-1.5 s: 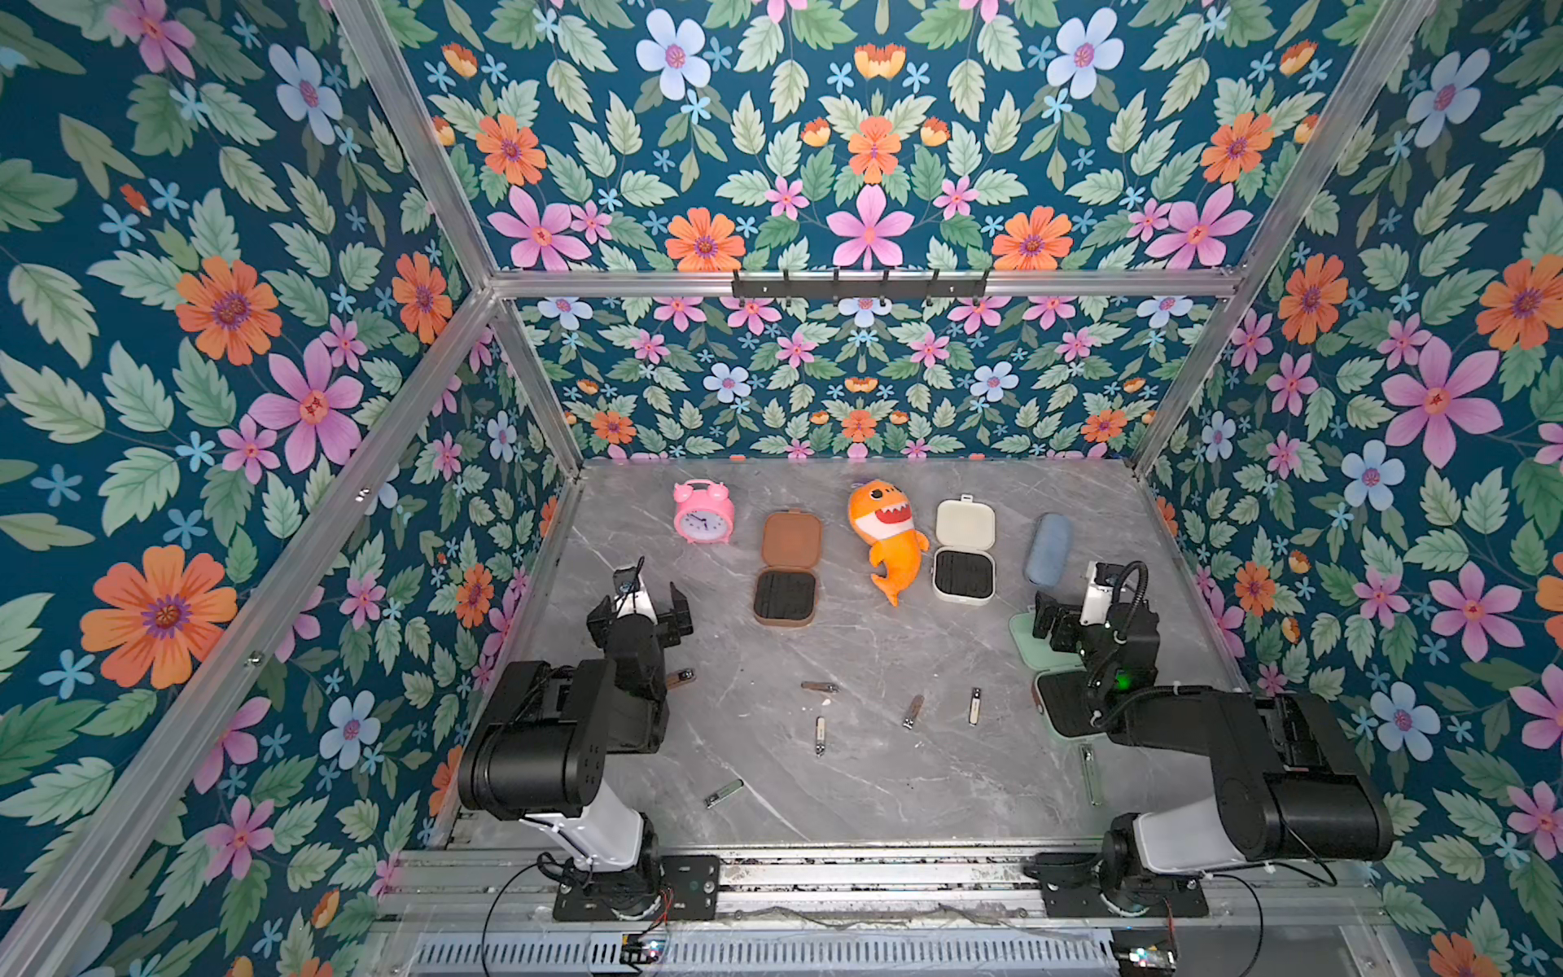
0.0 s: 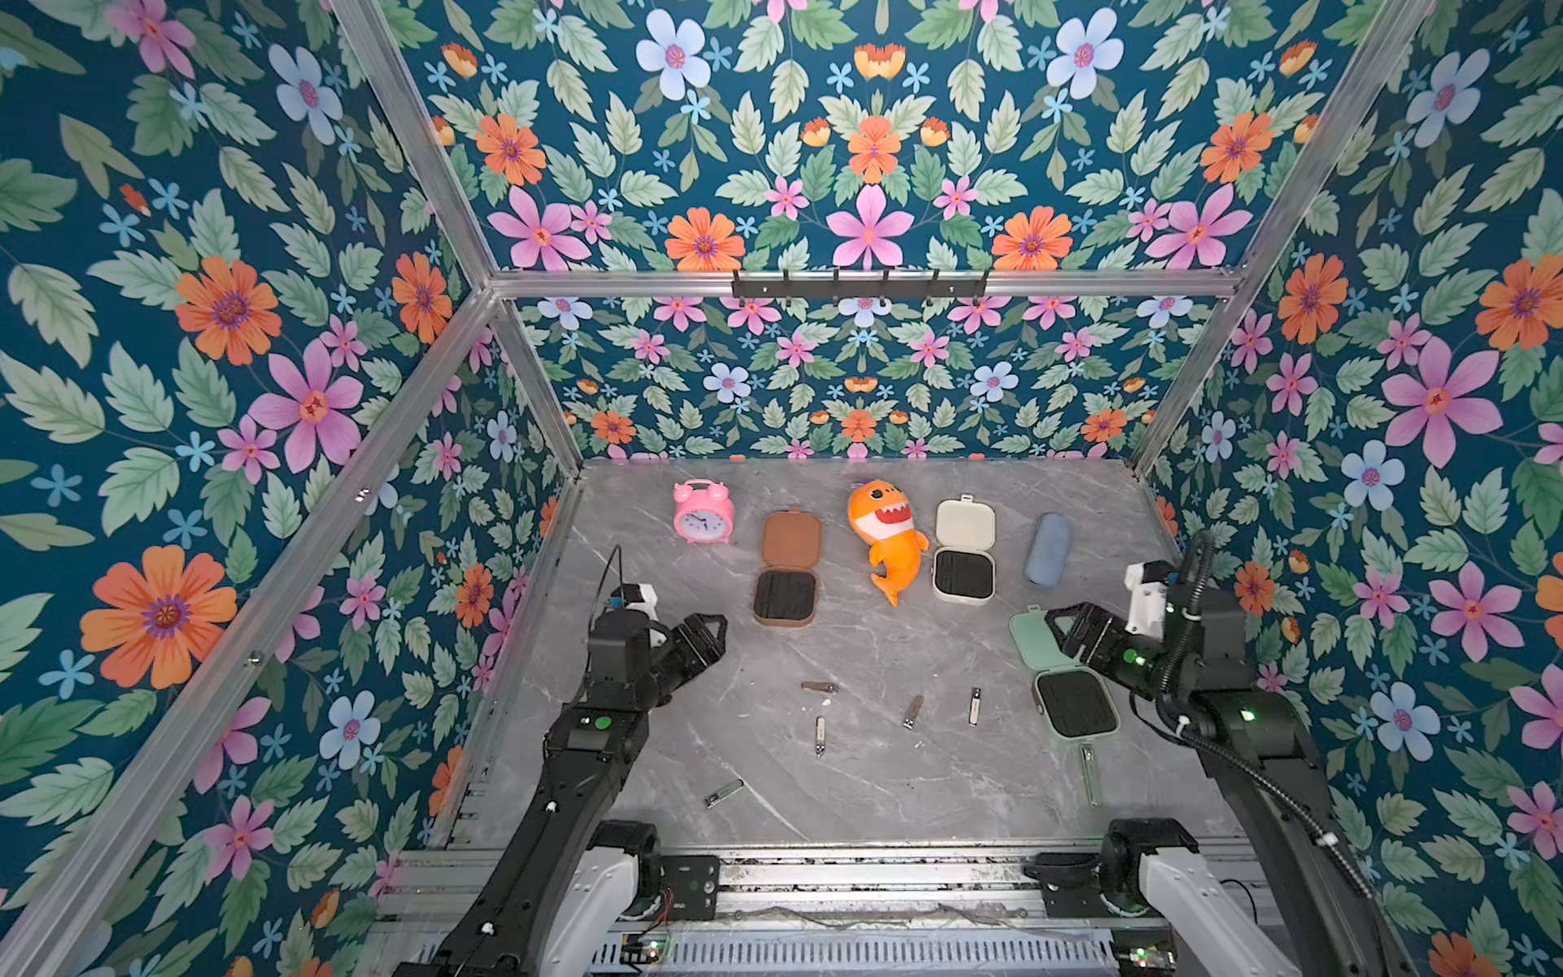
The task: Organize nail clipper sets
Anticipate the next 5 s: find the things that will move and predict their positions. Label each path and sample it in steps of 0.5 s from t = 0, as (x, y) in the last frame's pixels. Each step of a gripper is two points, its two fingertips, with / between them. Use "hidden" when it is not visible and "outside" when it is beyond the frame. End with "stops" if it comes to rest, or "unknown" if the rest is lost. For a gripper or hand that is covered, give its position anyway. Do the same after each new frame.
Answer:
mint green clipper case: (1062, 674) (1062, 674) (1062, 674) (1062, 674) (1062, 674) (1062, 674) (1060, 676) (1052, 674) (981, 648) (862, 628) (852, 645)
robot's left gripper: (692, 642)/(724, 620) (725, 670)/(754, 651) (703, 665)/(736, 644) (626, 605)/(651, 576) (643, 618)/(664, 589) (669, 620)/(689, 594) (677, 617)/(697, 591) (681, 619)/(702, 593) (682, 619)/(703, 593) (677, 631)/(697, 604) (672, 638)/(692, 610)
robot's right gripper: (1045, 615)/(1084, 637) (948, 648)/(993, 657) (860, 660)/(899, 650) (762, 779)/(787, 737) (877, 663)/(913, 649) (1011, 680)/(1047, 689) (1015, 692)/(1042, 700) (1014, 687)/(1018, 688) (965, 640)/(967, 640) (861, 658)/(862, 657) (854, 680)/(855, 679)

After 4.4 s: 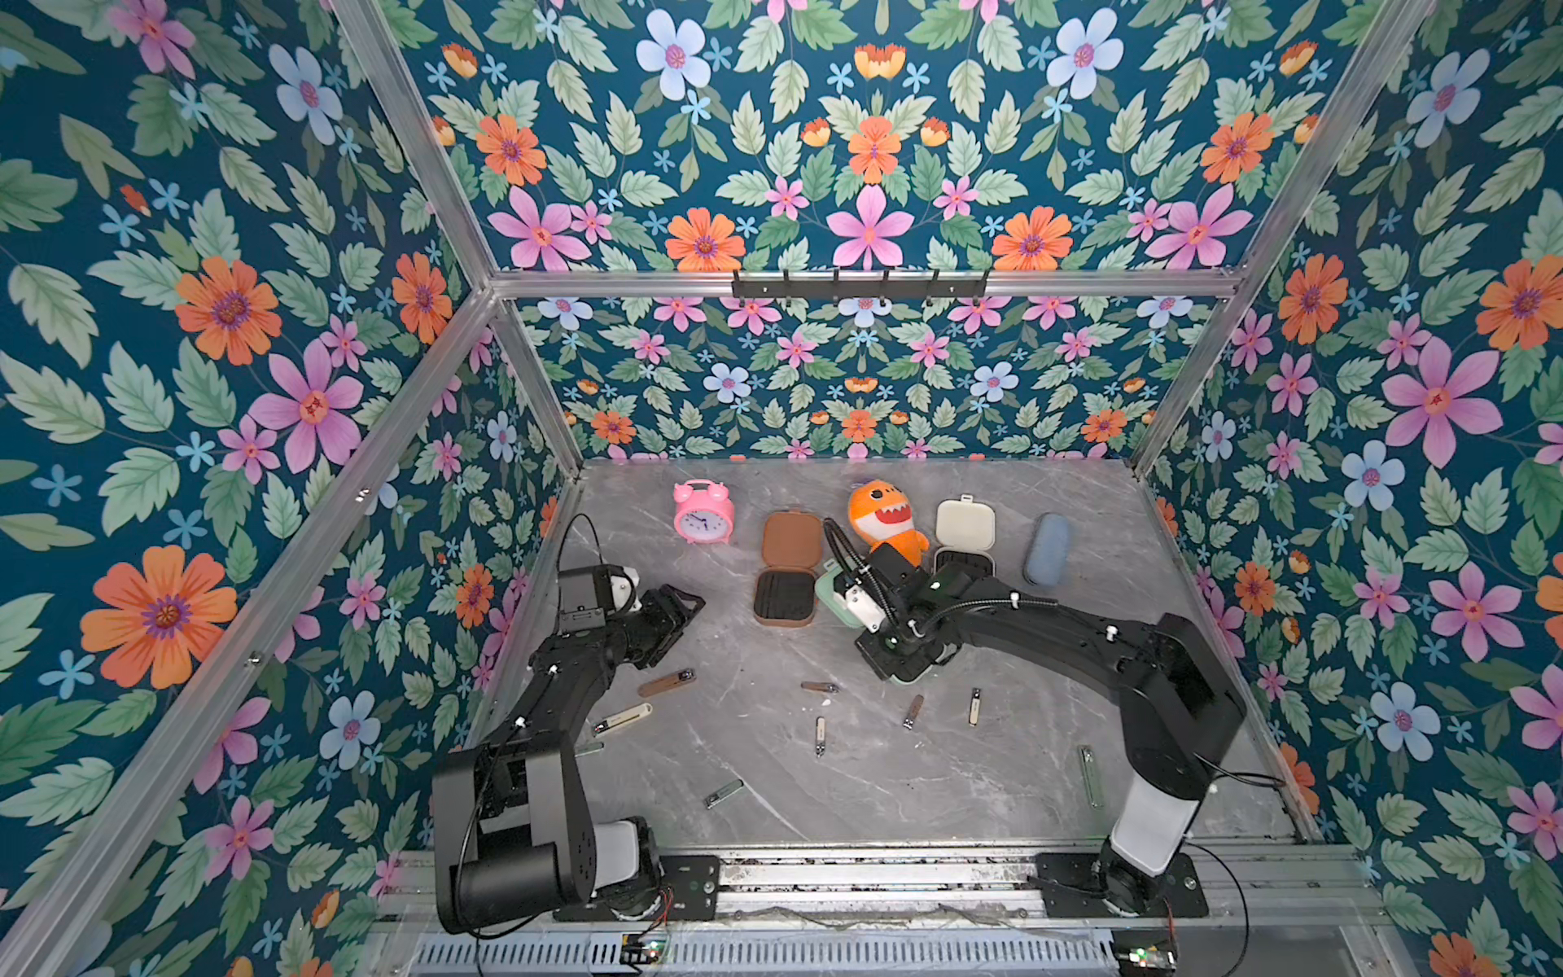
mint green clipper case: (872, 625) (850, 641) (860, 659) stops
robot's left gripper: (681, 628)/(702, 601) (672, 637)/(692, 609) (664, 631)/(685, 605) (649, 664)/(675, 642) (622, 712)/(649, 688) (637, 730)/(663, 705) (656, 686)/(684, 663) (657, 672)/(688, 651) (633, 639)/(657, 613) (628, 642)/(650, 615) (607, 640)/(626, 610)
robot's right gripper: (871, 656)/(873, 655) (852, 675)/(852, 674) (846, 684)/(866, 660) (821, 670)/(868, 639) (830, 684)/(865, 667) (807, 708)/(841, 685) (807, 711)/(840, 689) (773, 755)/(802, 722) (742, 809)/(764, 764) (731, 768)/(754, 727) (732, 809)/(754, 750)

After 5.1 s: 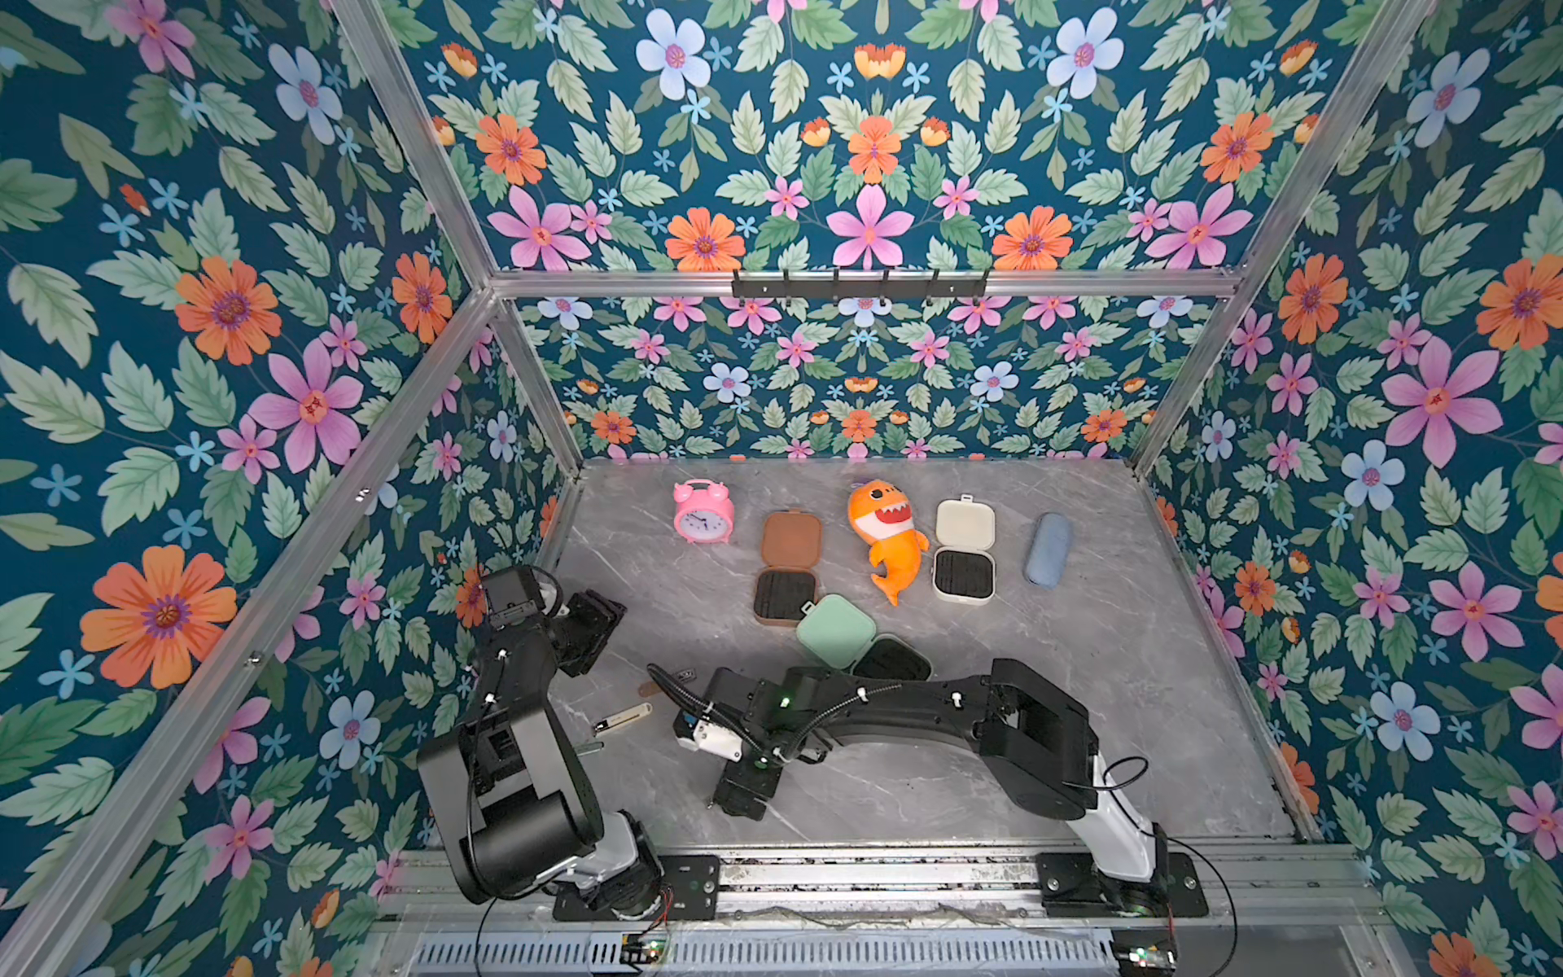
robot's right gripper: (728, 809)/(751, 749) (712, 800)/(732, 749) (712, 786)/(732, 738) (733, 802)/(752, 745) (726, 796)/(736, 763) (706, 797)/(714, 769) (708, 778)/(714, 762) (715, 772)/(723, 755) stops

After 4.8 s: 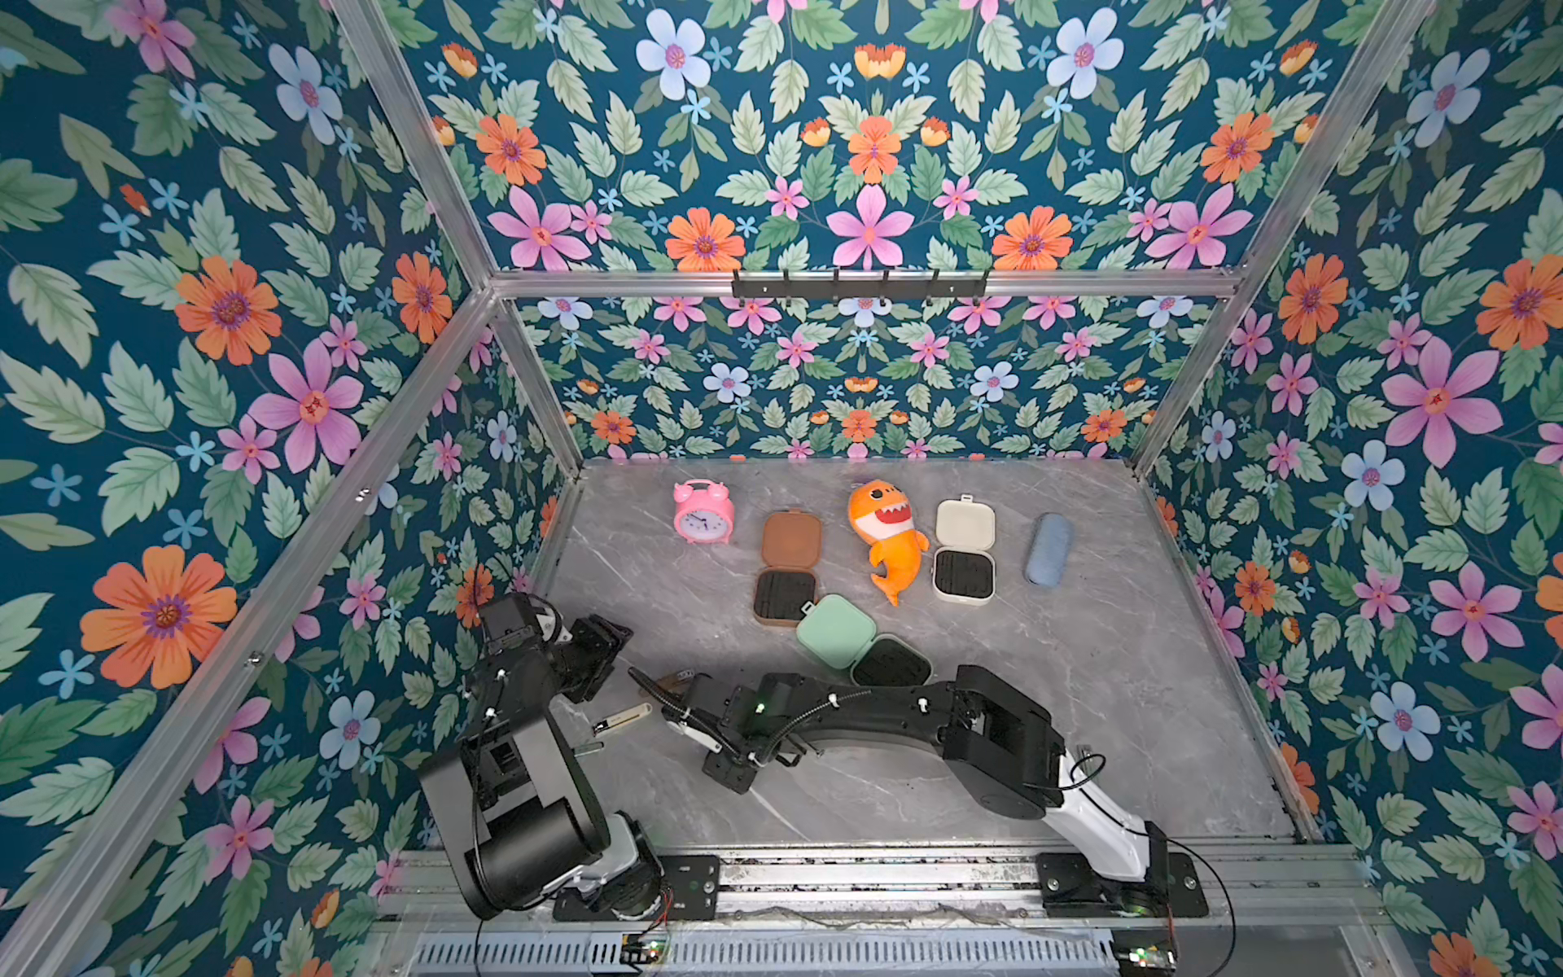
robot's left gripper: (612, 663)/(630, 632) (614, 666)/(632, 634) (672, 660)/(694, 633) (751, 655)/(777, 633) (778, 643)/(803, 623) (797, 635)/(822, 616) (820, 625)/(845, 607) (820, 611)/(846, 594) (846, 633)/(872, 618) stops
robot's right gripper: (724, 771)/(733, 755) (721, 770)/(725, 763) (789, 707)/(793, 702) (883, 641)/(887, 638) (889, 648)/(893, 644) (891, 655)/(896, 651) (902, 667)/(907, 664) (906, 666)/(911, 662) (907, 671)/(912, 668) stops

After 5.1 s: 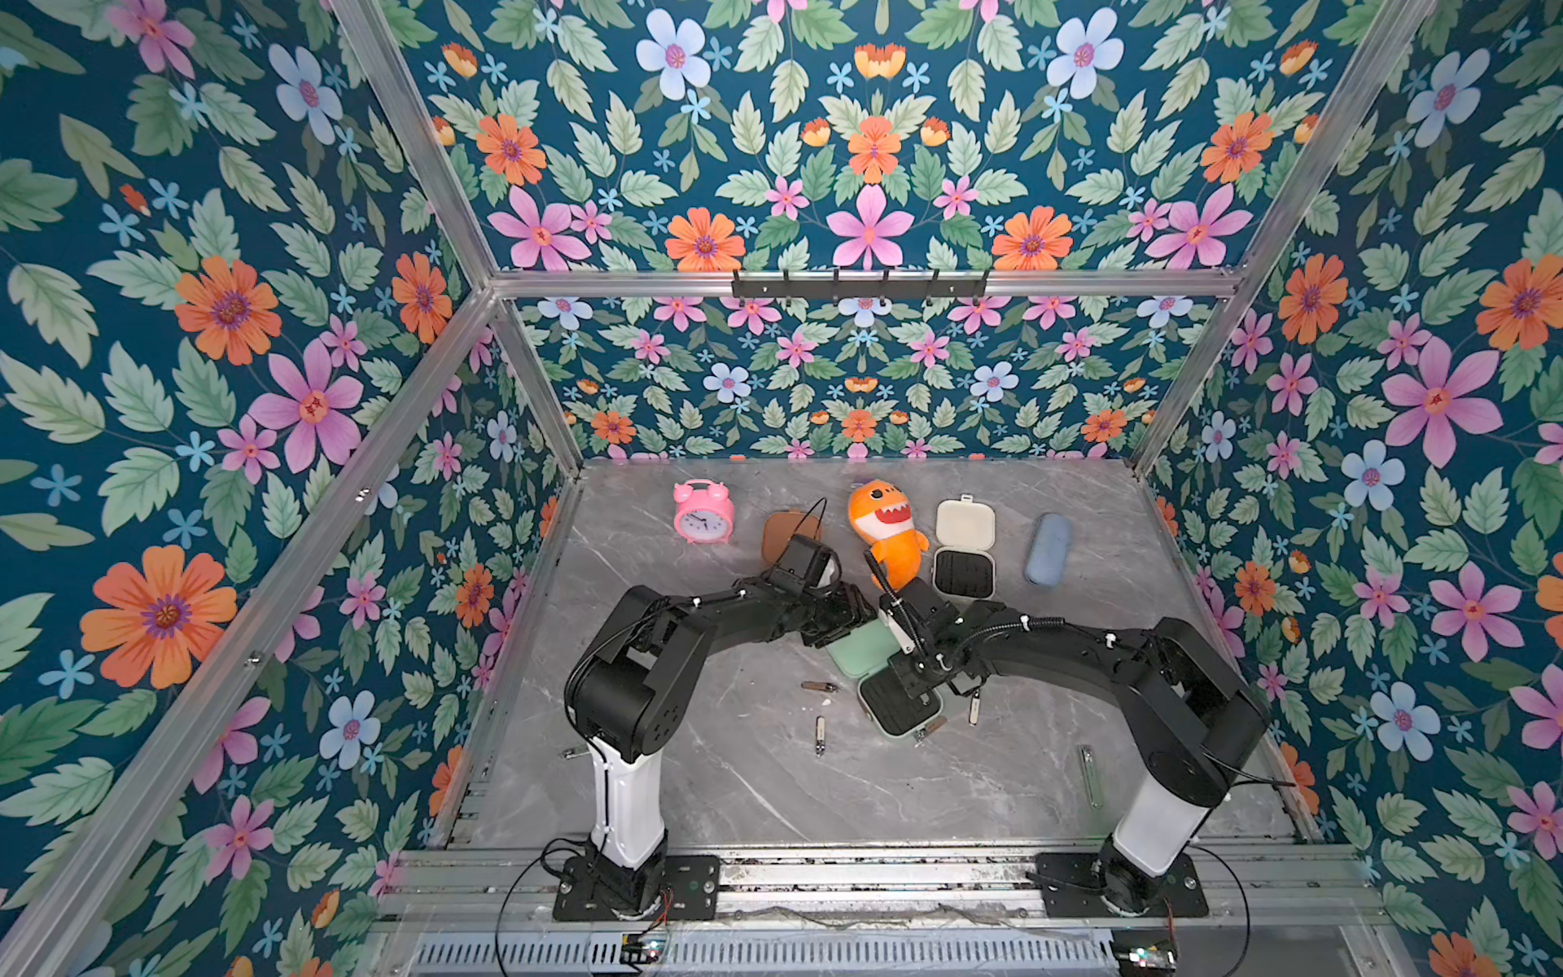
robot's left gripper: (849, 631)/(874, 617) (849, 630)/(874, 617) (849, 631)/(874, 617) (849, 631)/(874, 617) (849, 631)/(874, 617) (853, 612)/(878, 599) (756, 609)/(785, 594) (605, 704)/(626, 670) (560, 777)/(562, 743) (562, 770)/(564, 748) (570, 767)/(571, 748)
robot's right gripper: (908, 681)/(913, 678) (899, 684)/(916, 675) (905, 673)/(930, 660) (915, 673)/(922, 669) (921, 680)/(926, 679) (908, 658)/(920, 653) (862, 668)/(891, 649) (841, 675)/(872, 655) (822, 686)/(850, 664) (808, 701)/(835, 678) (808, 702)/(836, 679)

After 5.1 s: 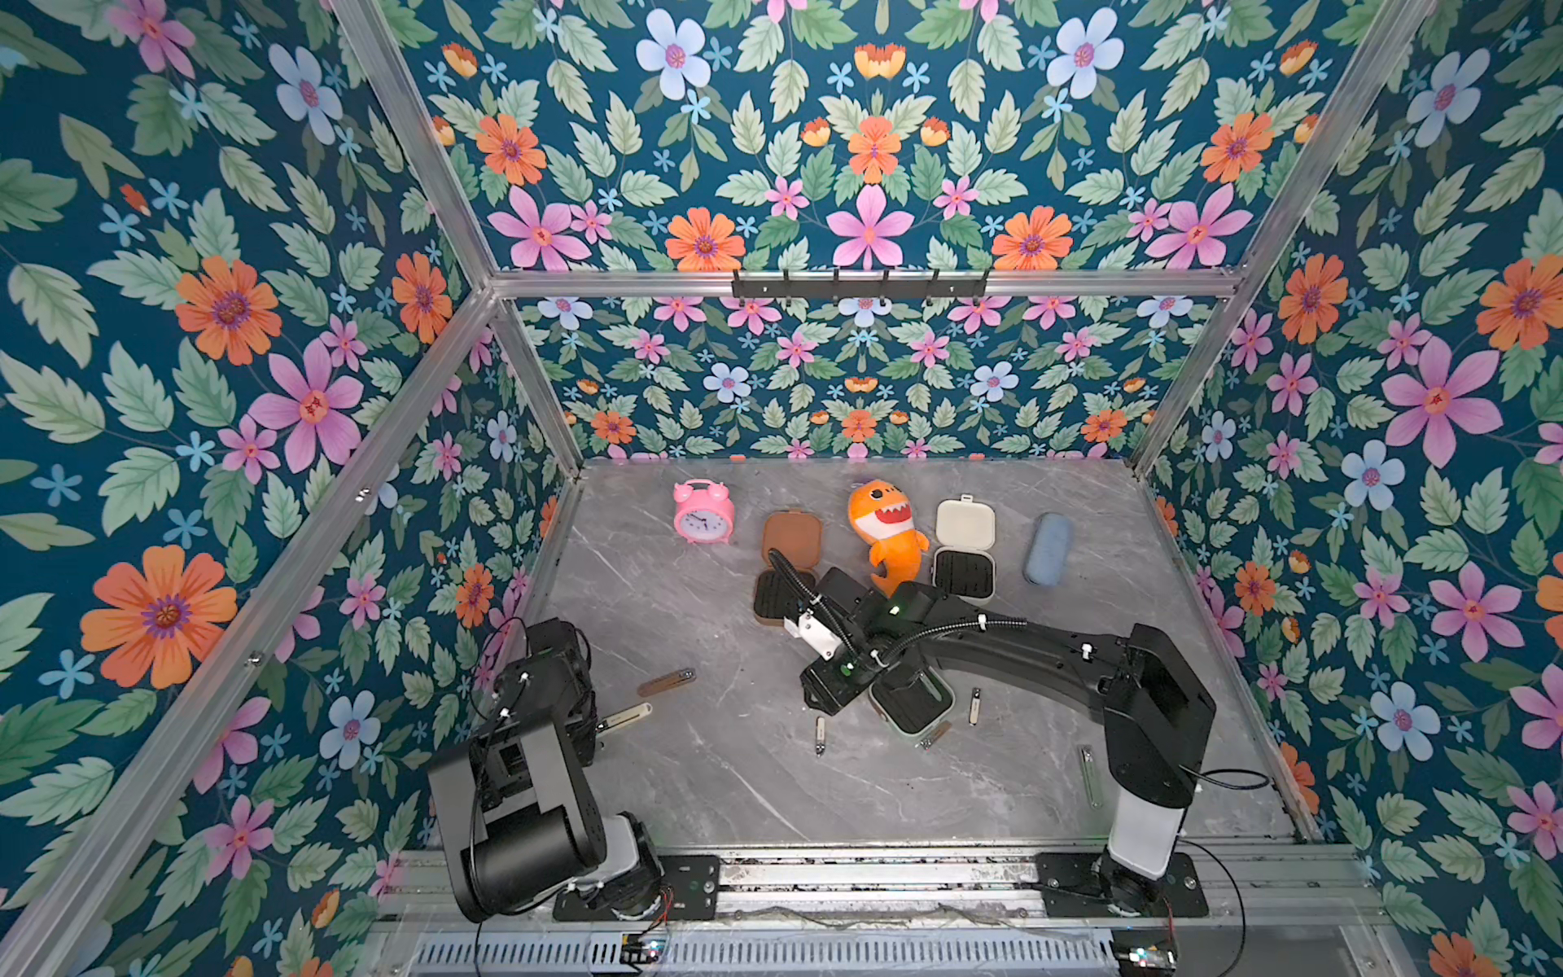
robot's left gripper: (571, 767)/(572, 749) (566, 770)/(566, 764) (558, 729)/(559, 723) (670, 695)/(674, 690) (756, 719)/(760, 716) (745, 695)/(777, 671) (663, 635)/(693, 606) (655, 652)/(681, 623) (654, 663)/(679, 633) (655, 668)/(679, 638) (694, 661)/(714, 639)
robot's right gripper: (808, 702)/(836, 679) (809, 702)/(836, 679) (811, 698)/(839, 674) (843, 677)/(873, 660) (855, 669)/(886, 655) (854, 666)/(887, 652) (779, 709)/(811, 688) (765, 728)/(793, 709) (762, 718)/(775, 710) (767, 716)/(774, 711) (809, 686)/(815, 683)

